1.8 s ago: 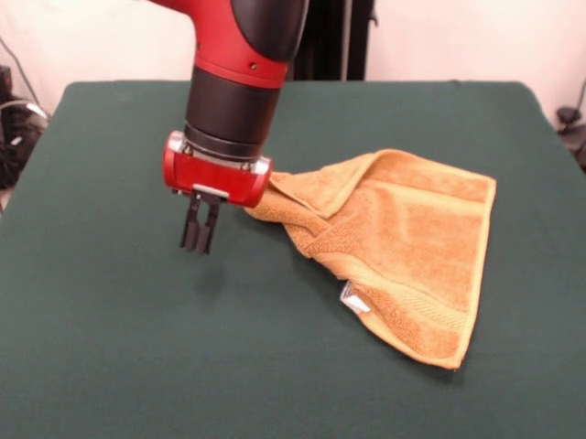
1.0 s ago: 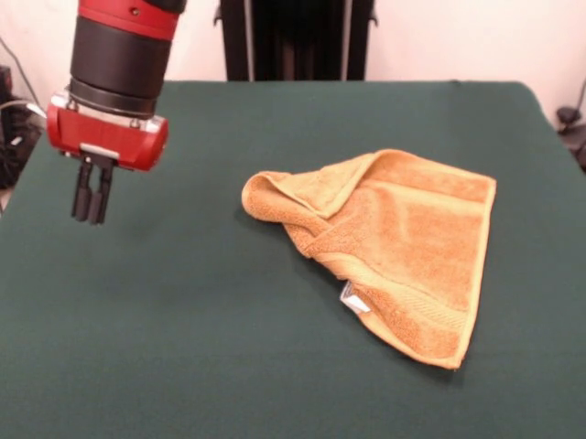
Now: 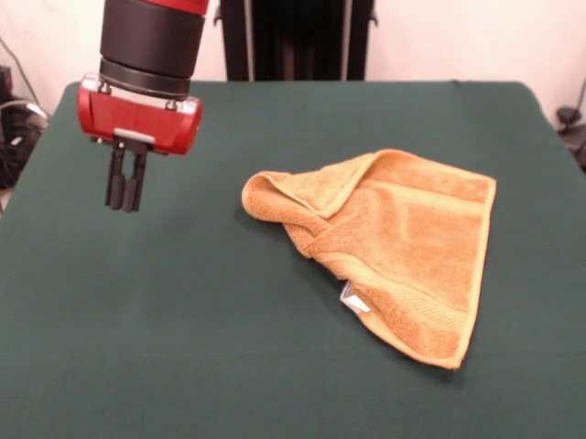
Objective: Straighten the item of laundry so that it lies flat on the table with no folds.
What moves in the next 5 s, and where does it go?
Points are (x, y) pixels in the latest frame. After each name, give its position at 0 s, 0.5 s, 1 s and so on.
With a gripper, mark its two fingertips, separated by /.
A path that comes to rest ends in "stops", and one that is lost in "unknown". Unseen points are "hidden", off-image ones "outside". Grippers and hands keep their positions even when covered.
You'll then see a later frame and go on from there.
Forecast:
gripper: (126, 213)/(126, 213) (145, 203)/(145, 203) (154, 198)/(154, 198) (176, 194)/(176, 194) (179, 191)/(179, 191) (179, 188)/(179, 188) (187, 186)/(187, 186) (212, 189)/(212, 189) (222, 190)/(222, 190) (223, 190)/(223, 190) (232, 189)/(232, 189)

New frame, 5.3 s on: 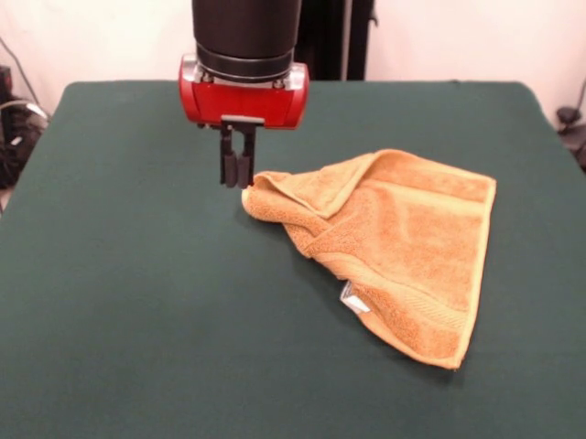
gripper: (239, 189)/(239, 189) (245, 187)/(245, 187) (247, 188)/(247, 188) (260, 190)/(260, 190) (280, 191)/(280, 191) (298, 193)/(298, 193) (312, 197)/(312, 197) (304, 204)/(291, 203) (317, 204)/(275, 201) (319, 203)/(276, 200) (325, 198)/(282, 193)

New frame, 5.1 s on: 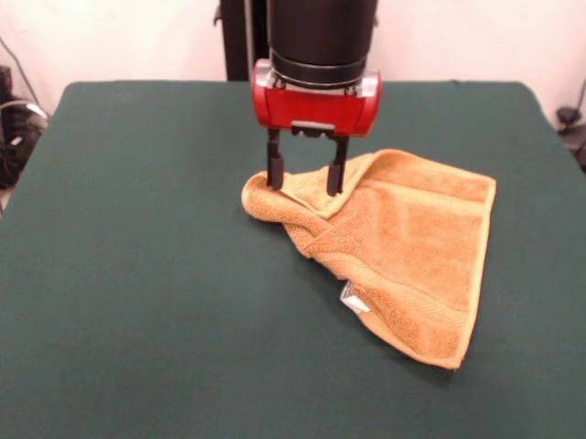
gripper: (328, 197)/(285, 192) (340, 197)/(297, 190) (340, 197)/(297, 190) (344, 192)/(302, 182) (347, 193)/(306, 179) (338, 197)/(300, 181) (338, 198)/(301, 182) (336, 200)/(299, 184) (326, 205)/(291, 189) (321, 220)/(288, 203) (320, 227)/(290, 210)

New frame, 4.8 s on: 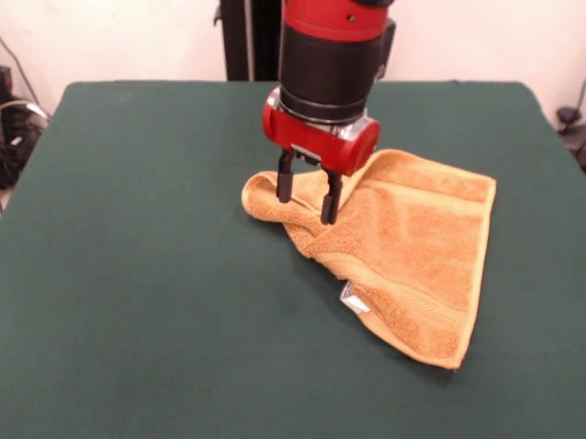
gripper: (321, 224)/(289, 207) (320, 230)/(290, 213) (322, 232)/(293, 215) (322, 232)/(293, 215) (325, 231)/(296, 215) (327, 226)/(299, 209) (328, 221)/(301, 204) (336, 219)/(309, 203) (353, 219)/(324, 203) stops

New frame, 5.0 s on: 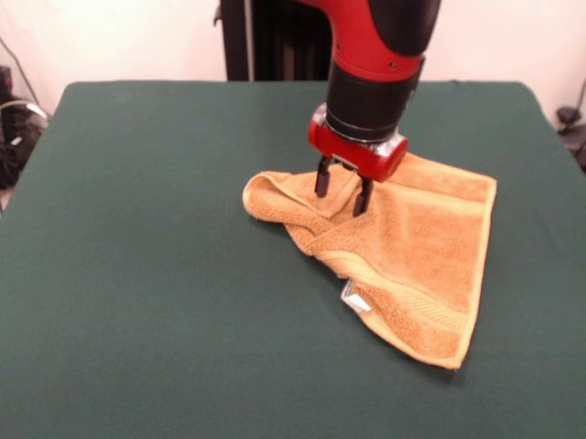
gripper: (354, 218)/(326, 202) (356, 217)/(328, 201) (363, 210)/(334, 194) (372, 207)/(341, 191) (346, 217)/(318, 201) (316, 218)/(288, 202) (322, 217)/(293, 202) (325, 216)/(296, 201) (326, 216)/(296, 201) (337, 216)/(307, 202) (338, 216)/(307, 202)

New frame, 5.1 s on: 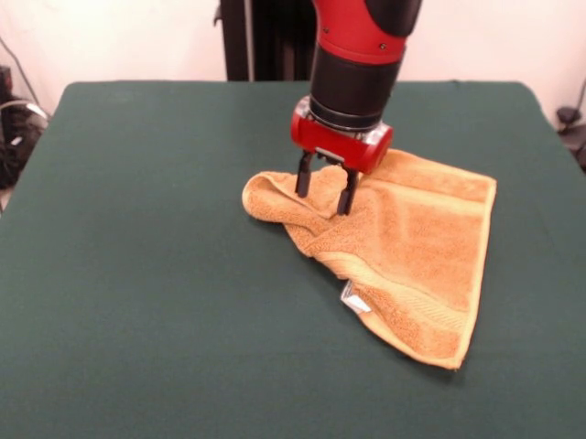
gripper: (337, 216)/(307, 202) (337, 216)/(307, 202) (337, 216)/(307, 202) (342, 215)/(312, 201) (360, 214)/(329, 201) (365, 217)/(334, 204) (361, 215)/(330, 202) (360, 207)/(330, 194) (357, 200)/(328, 188) stops

